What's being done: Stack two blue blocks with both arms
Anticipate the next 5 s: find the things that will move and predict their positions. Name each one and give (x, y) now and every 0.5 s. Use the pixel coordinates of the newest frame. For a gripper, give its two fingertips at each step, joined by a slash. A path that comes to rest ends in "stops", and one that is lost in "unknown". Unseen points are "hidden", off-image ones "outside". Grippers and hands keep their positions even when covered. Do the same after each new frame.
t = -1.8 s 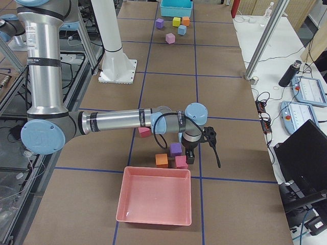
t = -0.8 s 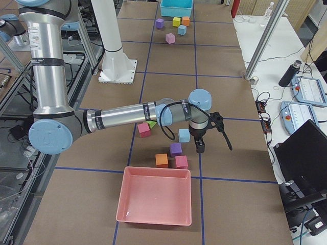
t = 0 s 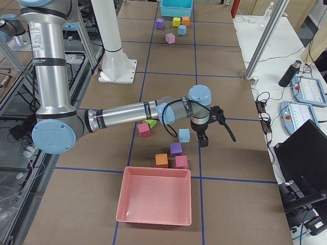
light blue block: (184, 135) (184, 135) (184, 135) (184, 135) (184, 135) (184, 135) (184, 135) (184, 134) (186, 125) (192, 104) (183, 78)
robot's right gripper: (196, 131)/(202, 145) (194, 131)/(200, 145) (195, 129)/(198, 144) (192, 118)/(194, 131) (185, 119)/(188, 131) (184, 125)/(186, 137) (184, 128)/(186, 140) (182, 128)/(185, 139) (184, 126)/(186, 134) (191, 101)/(193, 108) (184, 74)/(184, 79)

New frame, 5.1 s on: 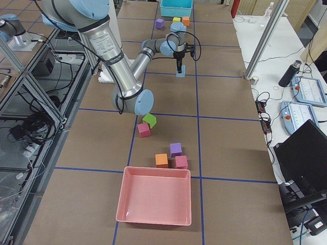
robot's left gripper: outside outside outside outside outside outside outside outside outside outside (198, 3)/(195, 7)
robot's right gripper: (181, 70)/(181, 75) (173, 66)/(172, 70) (172, 67)/(172, 71) (175, 67)/(175, 71) (177, 67)/(177, 71) (177, 67)/(177, 71) (177, 68)/(177, 72) (176, 68)/(176, 72) (177, 61)/(177, 68) (185, 59)/(186, 67) (195, 78)/(198, 88)

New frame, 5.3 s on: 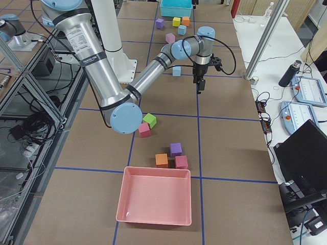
light blue block: (182, 30) (182, 30) (182, 30) (182, 30) (182, 30) (182, 30) (182, 30) (183, 31) (183, 33) (177, 44) (173, 54)
robot's left gripper: (196, 7)/(193, 11) (193, 10)/(189, 15) (188, 17)/(183, 21) (185, 22)/(181, 26) (184, 25)/(180, 29) (184, 27)/(180, 32) (183, 31)/(180, 34) (183, 30)/(181, 32) (184, 33)/(183, 36) (173, 48)/(173, 52) (174, 57)/(174, 61)
robot's right gripper: (192, 91)/(197, 101) (179, 126)/(186, 140) (170, 146)/(175, 162) stops

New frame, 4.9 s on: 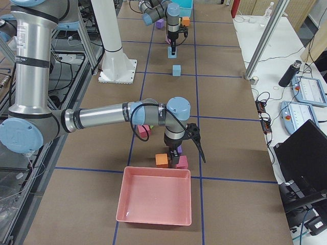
light blue block: (172, 52) (174, 59) (176, 63) stops
robot's left gripper: (174, 56)/(174, 60) (175, 60)/(175, 64) (176, 63)/(176, 67) (176, 63)/(175, 67) (176, 62)/(176, 67) (177, 62)/(177, 66) (177, 62)/(177, 67) (177, 59)/(177, 66) (180, 47)/(180, 53) (192, 25)/(189, 31) outside/(198, 4)
robot's right gripper: (169, 146)/(172, 162) (169, 146)/(172, 162) (169, 146)/(172, 162) (169, 146)/(172, 163) (169, 146)/(172, 163) (168, 146)/(172, 163) (168, 147)/(172, 163) (169, 147)/(172, 163) (169, 146)/(172, 163) (168, 147)/(172, 164) (169, 154)/(172, 172)

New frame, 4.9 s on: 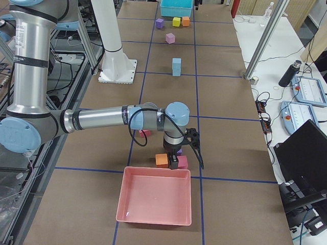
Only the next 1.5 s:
robot's left gripper: (200, 6)/(196, 11) outside outside outside
robot's right gripper: (168, 150)/(172, 167) (170, 162)/(173, 180) stops

